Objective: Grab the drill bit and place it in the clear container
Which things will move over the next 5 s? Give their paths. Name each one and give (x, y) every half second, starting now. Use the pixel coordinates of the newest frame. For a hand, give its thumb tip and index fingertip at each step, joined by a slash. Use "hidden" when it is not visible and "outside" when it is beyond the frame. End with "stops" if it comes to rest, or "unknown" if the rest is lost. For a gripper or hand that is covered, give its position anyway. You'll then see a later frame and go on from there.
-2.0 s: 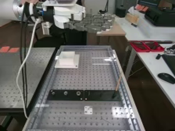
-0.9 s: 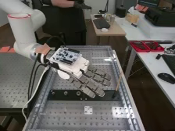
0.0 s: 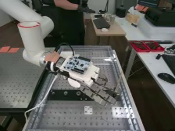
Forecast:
five-fingered robot hand: (100, 83)/(106, 82) (101, 88)/(106, 87) (101, 88)/(106, 88) (101, 89)/(105, 89) (102, 90)/(106, 90) (102, 90)/(106, 90) (101, 91)/(105, 90) (101, 91)/(104, 91) (101, 91)/(104, 91) (101, 86)/(104, 85) (99, 65)/(103, 64)
black-gloved human hand: (89, 10)/(95, 12) (91, 12)/(96, 14) (91, 13)/(97, 15) (92, 13)/(98, 16) (93, 14)/(99, 17) (94, 14)/(100, 16) (95, 15)/(102, 16) (95, 15)/(102, 17) (95, 15)/(102, 17) (92, 9)/(98, 11) (91, 1)/(97, 2)

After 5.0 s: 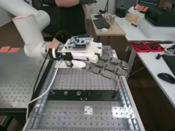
small dark drill bit: hidden (100, 47) (99, 46) (98, 47) (99, 57) stops
five-fingered robot hand: (99, 65)/(103, 64) (98, 49)/(101, 47) (97, 44)/(101, 43) (97, 45)/(100, 44) (98, 54)/(101, 54) stops
black-gloved human hand: (91, 1)/(97, 2) (90, 0)/(96, 0) (91, 0)/(96, 1) (92, 3)/(97, 5) (92, 8)/(97, 10) stops

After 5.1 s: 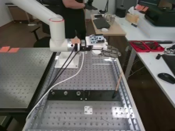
five-fingered robot hand: (98, 54)/(101, 54) (98, 54)/(102, 54) (98, 54)/(102, 53) (98, 54)/(102, 54) (98, 54)/(102, 54) (98, 54)/(102, 53) (99, 54)/(105, 52) (100, 54)/(111, 50) (101, 52)/(113, 47) (101, 49)/(113, 44) (101, 46)/(114, 42)
black-gloved human hand: (92, 7)/(98, 9) (92, 7)/(98, 9) (92, 7)/(98, 9) (92, 7)/(98, 9) (92, 7)/(98, 9) (92, 7)/(98, 9) (92, 7)/(98, 9) (92, 6)/(98, 8) (92, 5)/(98, 7) (92, 4)/(97, 6) (92, 3)/(97, 5)

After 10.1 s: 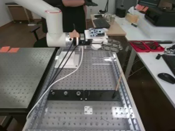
five-fingered robot hand: (102, 45)/(115, 41) (102, 46)/(115, 42) (102, 46)/(115, 42) (102, 46)/(115, 42) (102, 46)/(115, 42) (102, 46)/(115, 42) (102, 45)/(114, 41) (101, 41)/(114, 38) (99, 36)/(114, 32) (97, 23)/(115, 19) (95, 11)/(116, 5)
black-gloved human hand: (92, 3)/(98, 5) (92, 3)/(98, 5) (92, 3)/(98, 5) (92, 3)/(98, 5) (92, 3)/(98, 5) (92, 3)/(98, 5) (92, 3)/(98, 5) outside outside outside (103, 26)/(109, 27)

